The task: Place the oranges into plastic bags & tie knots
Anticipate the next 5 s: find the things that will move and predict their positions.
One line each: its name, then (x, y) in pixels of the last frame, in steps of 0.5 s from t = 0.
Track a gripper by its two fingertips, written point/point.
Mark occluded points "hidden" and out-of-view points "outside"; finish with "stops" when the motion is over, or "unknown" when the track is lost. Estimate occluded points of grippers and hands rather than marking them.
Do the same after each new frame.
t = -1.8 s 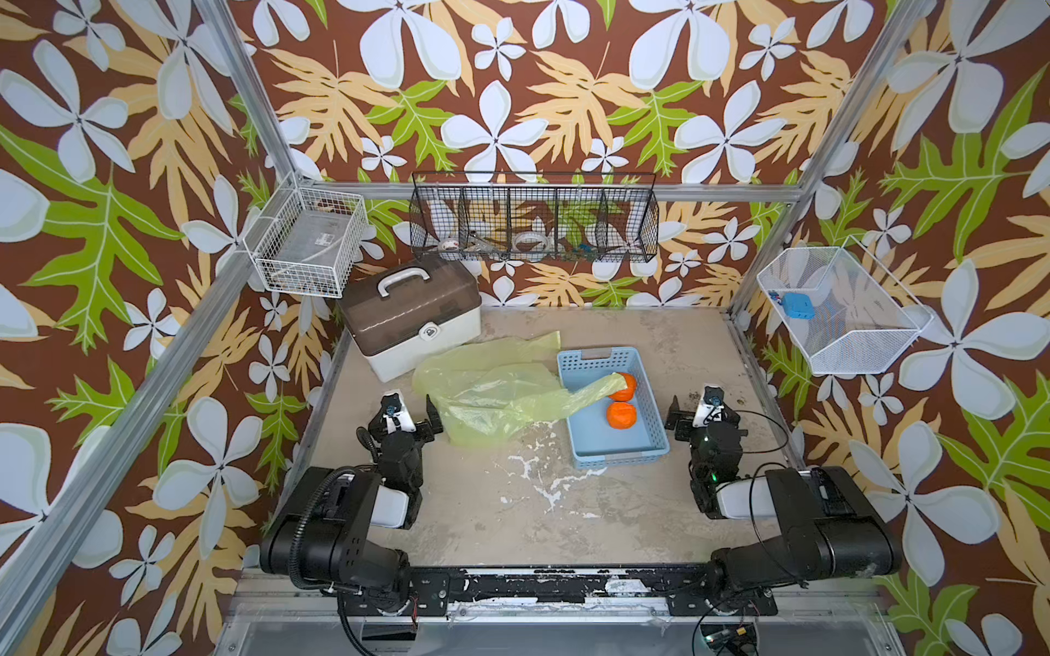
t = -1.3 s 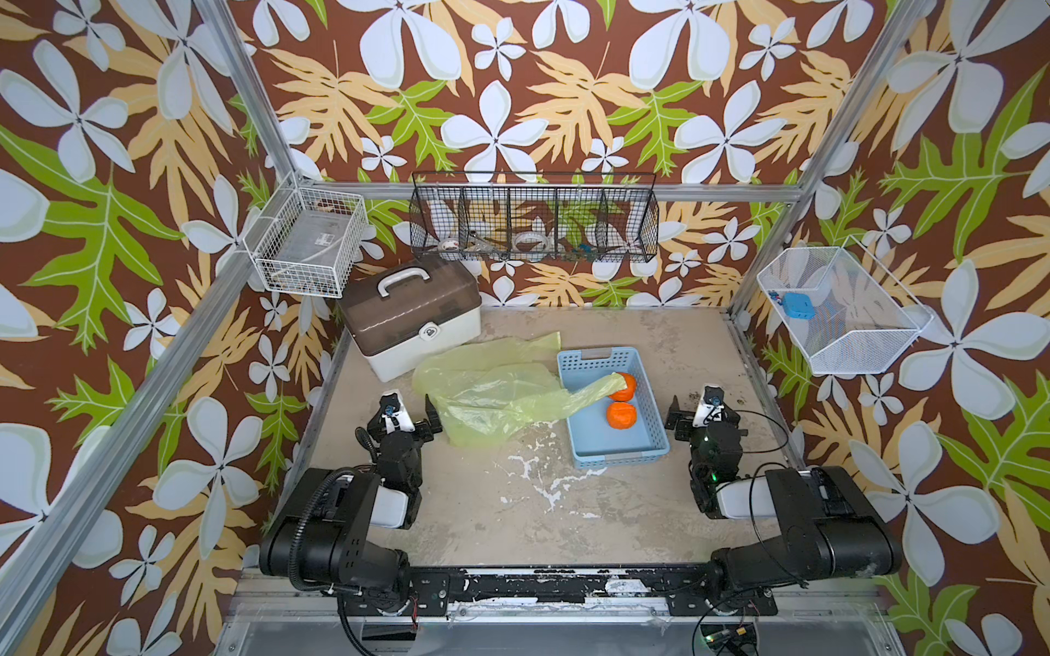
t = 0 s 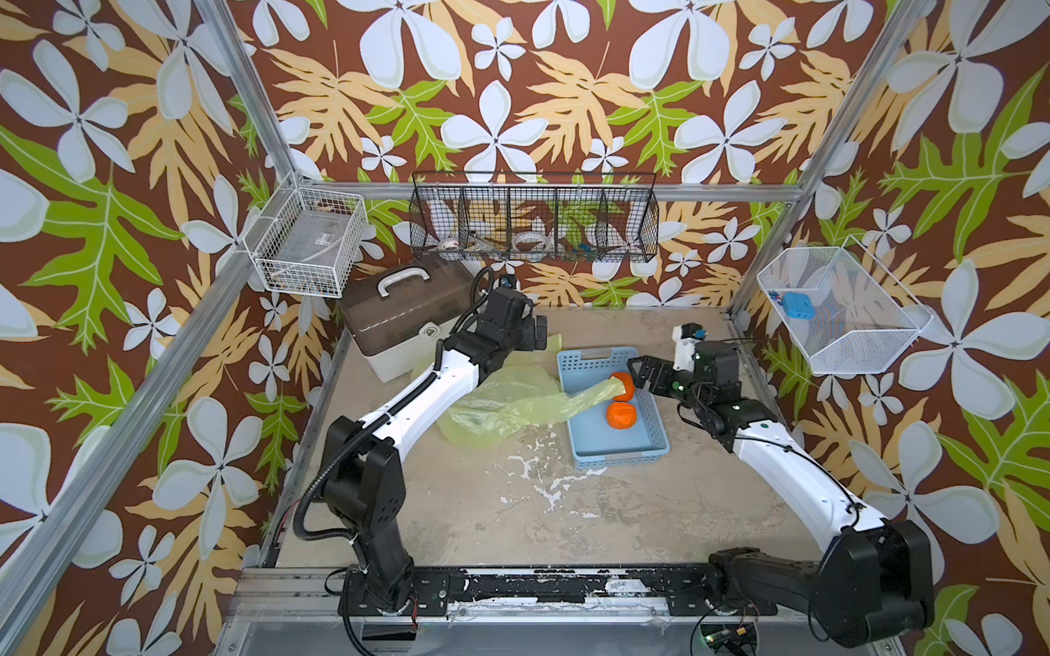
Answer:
yellow-green plastic bag: (497, 392) (495, 403) (494, 415) (495, 420) (493, 411) (491, 409) (497, 411) (505, 410) stops
first orange: (622, 415) (622, 415) (622, 415) (622, 415) (622, 415) (622, 415) hidden (628, 395) (568, 401) hidden hidden
robot's left gripper: (501, 324)/(542, 325) (490, 334)/(532, 336) (495, 366)/(536, 372) (512, 412)/(550, 429) (524, 404)/(526, 405) (502, 392)/(504, 393) (505, 397)/(507, 398) (511, 399)/(513, 400) (517, 398)/(518, 399) (519, 388)/(520, 388) (518, 390)/(519, 390)
robot's right gripper: (629, 362)/(662, 370) (589, 374)/(594, 376) (575, 463)/(576, 463) (580, 454)/(581, 454) (569, 439)/(593, 433) (610, 386)/(639, 394) (607, 416)/(639, 419) (616, 403)/(631, 405) (572, 421)/(584, 418) (544, 397)/(568, 391) (603, 375)/(635, 379)

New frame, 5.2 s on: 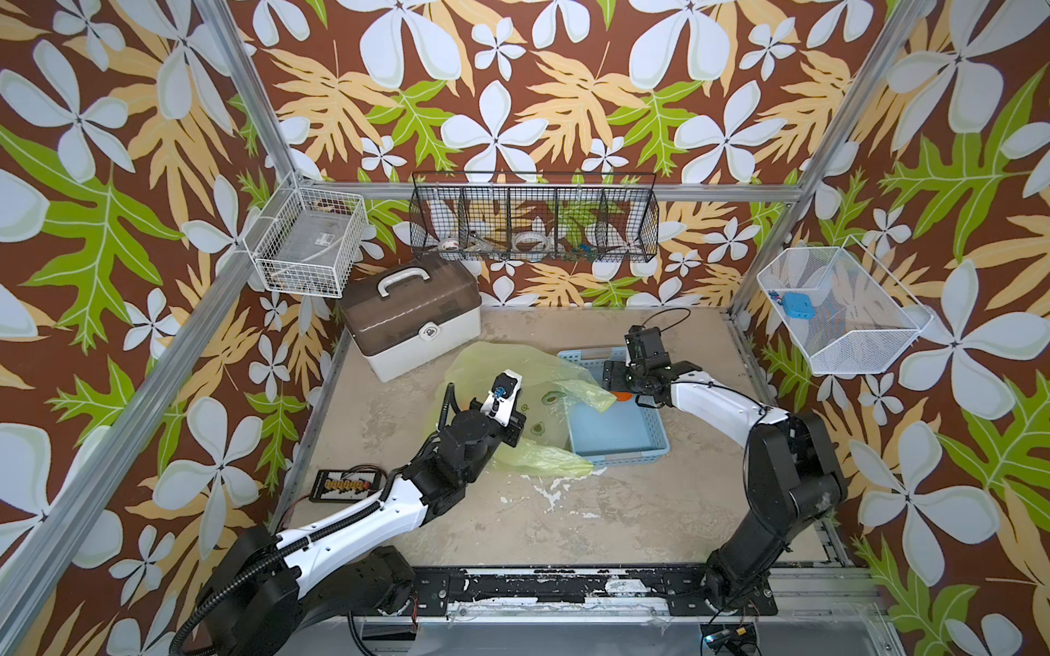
second orange: (622, 387) (622, 380) (617, 412) (532, 403) hidden hidden hidden hidden hidden hidden hidden
robot's left gripper: (518, 390)/(519, 391) (518, 389)/(519, 390) (520, 390)/(521, 391) (522, 390)/(523, 391) (522, 387)/(523, 388) (523, 385)/(525, 386) (448, 330)/(496, 343) (495, 365)/(534, 396) (518, 366)/(537, 376) (505, 355)/(507, 356) (490, 360)/(492, 360)
robot's right gripper: (604, 375)/(637, 378) (614, 386)/(629, 388) (608, 420)/(624, 418) (521, 399)/(552, 392) (573, 428)/(602, 414) (577, 455)/(586, 453) (564, 398)/(565, 398) (548, 365)/(549, 365) (536, 356)/(537, 355) (556, 350)/(572, 342) (560, 383)/(580, 385)

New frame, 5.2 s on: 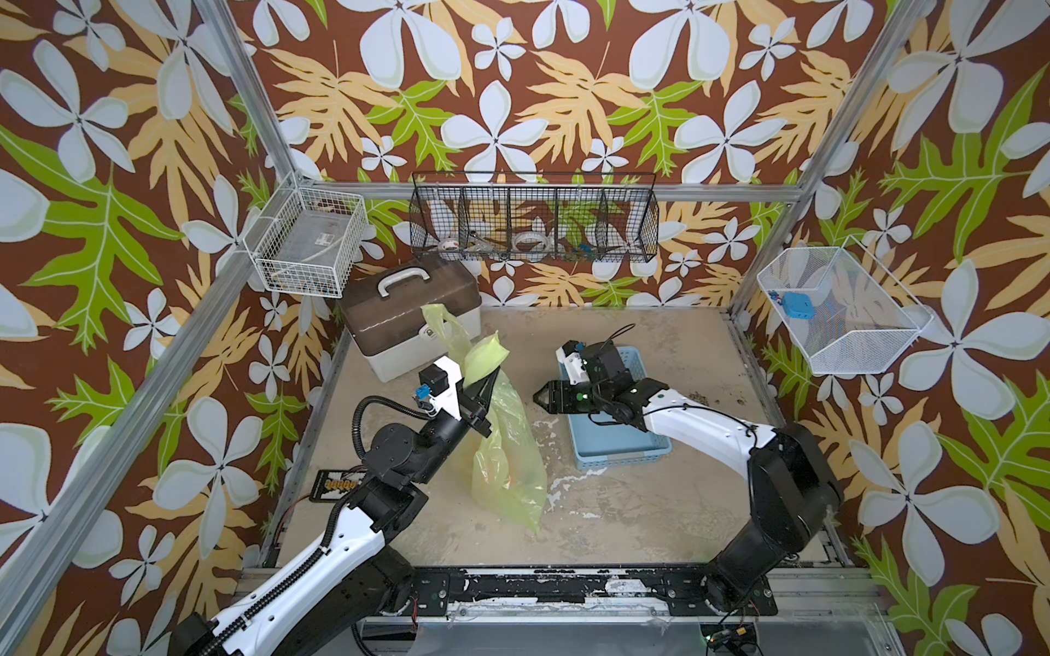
yellow-green plastic bag: (499, 428) (511, 425) (529, 432) (543, 428) (544, 413) (541, 412) (541, 411) (548, 400) (549, 390) (545, 397) (543, 409)
first orange: (504, 471) (509, 473) (520, 475) (533, 466) (546, 444) (554, 435) (555, 434) (555, 434) (554, 431) (555, 434) (552, 442)
second orange: hidden hidden hidden (564, 450) (571, 436) (577, 431) (577, 430) (581, 428) (578, 430) (578, 438) (581, 445)
blue plastic basket: (614, 407) (662, 399) (677, 397) stops
robot's left gripper: (496, 364)/(498, 365) (531, 363)/(532, 365) (534, 382)/(535, 383) (528, 398)/(529, 399) (515, 349)/(516, 349) (510, 358)/(510, 359) (514, 357)/(515, 358) (515, 354)/(516, 355) (526, 324)/(527, 325) (538, 338)/(539, 339) (549, 360)/(549, 361)
robot's right gripper: (534, 398)/(555, 398) (582, 380)/(603, 386) (577, 344)/(601, 343) (578, 341)/(584, 340) (587, 344)/(589, 343) (582, 329)/(609, 320) (576, 337)/(598, 326) (587, 328)/(588, 327) (597, 332)/(598, 331) (565, 341)/(566, 340) (538, 348)/(539, 346)

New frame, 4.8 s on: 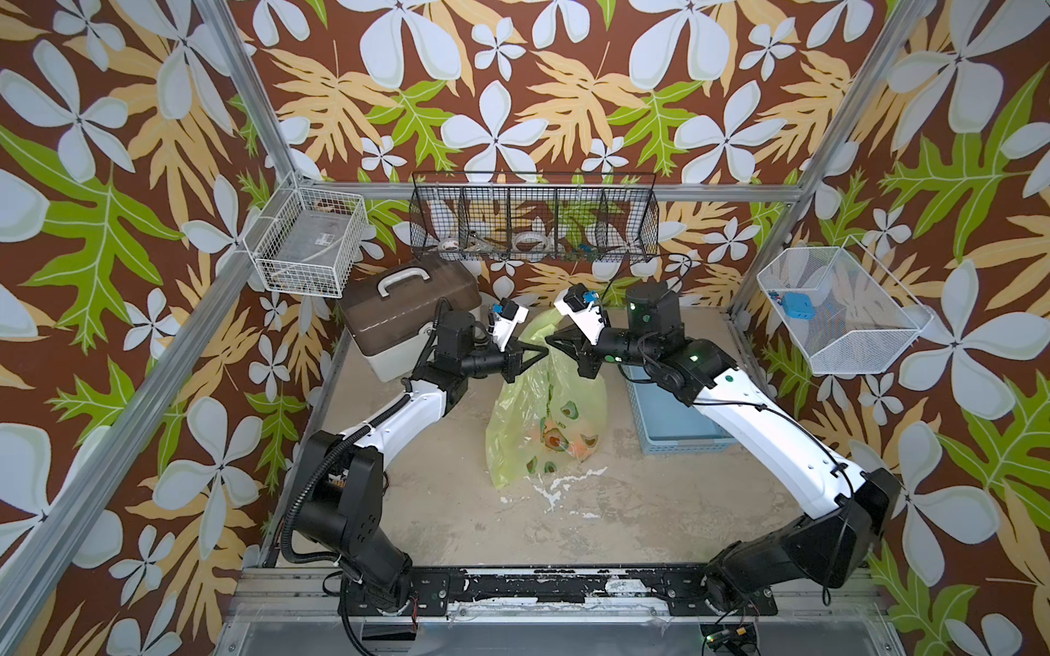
robot's left gripper: (548, 351)/(548, 352) (544, 367)/(547, 374) (541, 370)/(543, 379) (540, 371)/(538, 380) (545, 354)/(545, 366) (545, 370)/(549, 384) (539, 369)/(542, 383) (544, 376)/(546, 385) (542, 374)/(542, 374) stops
robot's right gripper: (546, 341)/(547, 339) (541, 355)/(541, 353) (535, 360)/(535, 359) (532, 358)/(532, 356) (519, 364)/(520, 363) (526, 377)/(527, 376) (519, 365)/(520, 364) (512, 373)/(512, 371) (533, 372)/(543, 350) (555, 379)/(567, 368) (582, 367)/(589, 364)

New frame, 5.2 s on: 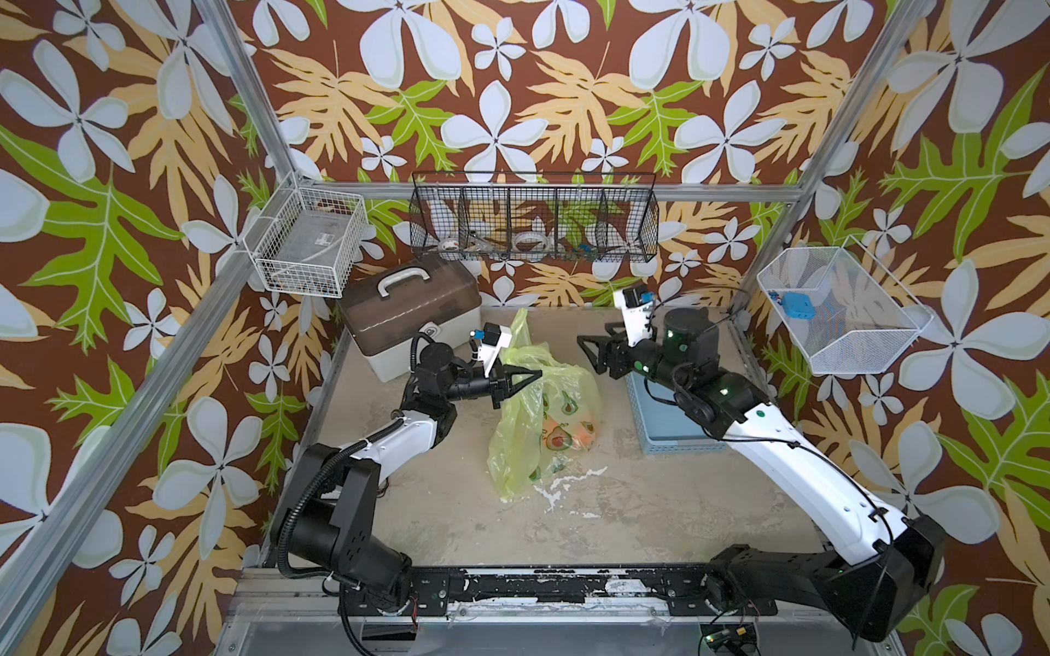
robot's left gripper: (540, 372)/(541, 372) (542, 376)/(542, 377) (542, 376)/(543, 377) (533, 367)/(533, 367) (533, 367)/(534, 368) (535, 369)/(535, 370) (534, 368)/(534, 368) (533, 363)/(533, 363) (529, 358)/(534, 370) (518, 378)/(527, 392) (525, 361)/(533, 376)
robot's right gripper: (577, 340)/(604, 328) (526, 301)/(546, 291) (517, 320)/(523, 317) (550, 330)/(551, 329) (526, 315)/(547, 305) (507, 316)/(519, 313) (530, 332)/(531, 332) (542, 363)/(543, 363) (548, 376)/(549, 376) stops

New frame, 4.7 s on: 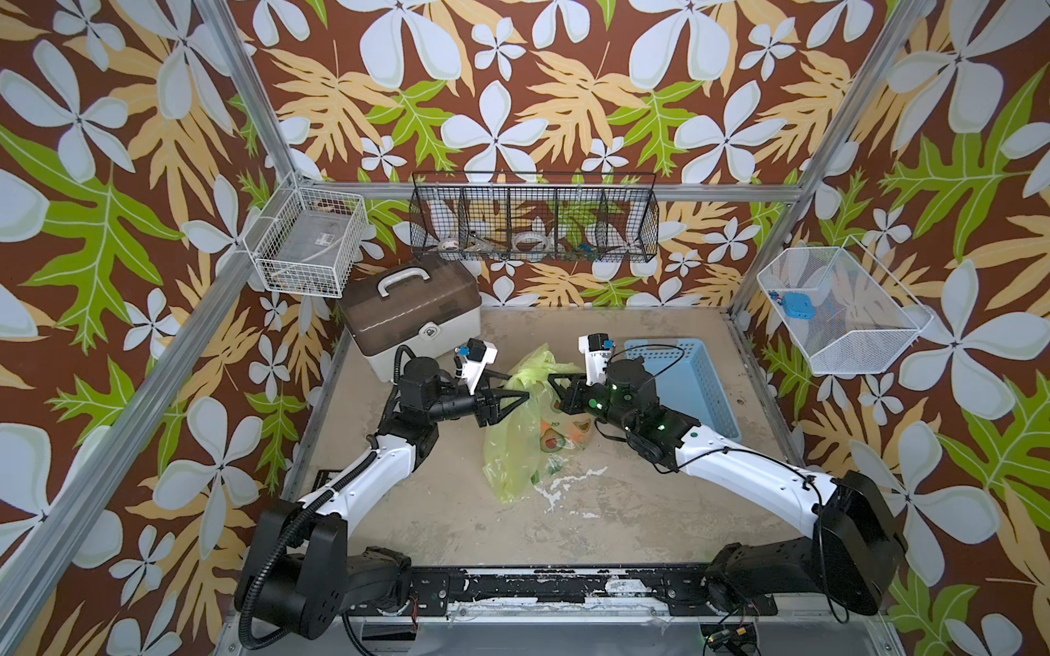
robot's left gripper: (519, 381)/(528, 395) (532, 355)/(541, 370) (525, 368)/(538, 384) (518, 359)/(537, 377) (516, 368)/(535, 386) (524, 380)/(526, 382) (520, 374)/(521, 375) stops
robot's right gripper: (549, 377)/(550, 377) (544, 383)/(545, 382) (544, 387)/(545, 387) (541, 390)/(542, 390) (540, 391)/(541, 391) (538, 391)/(540, 391) (539, 367)/(551, 379) (530, 366)/(541, 380) (526, 360)/(539, 375) stops

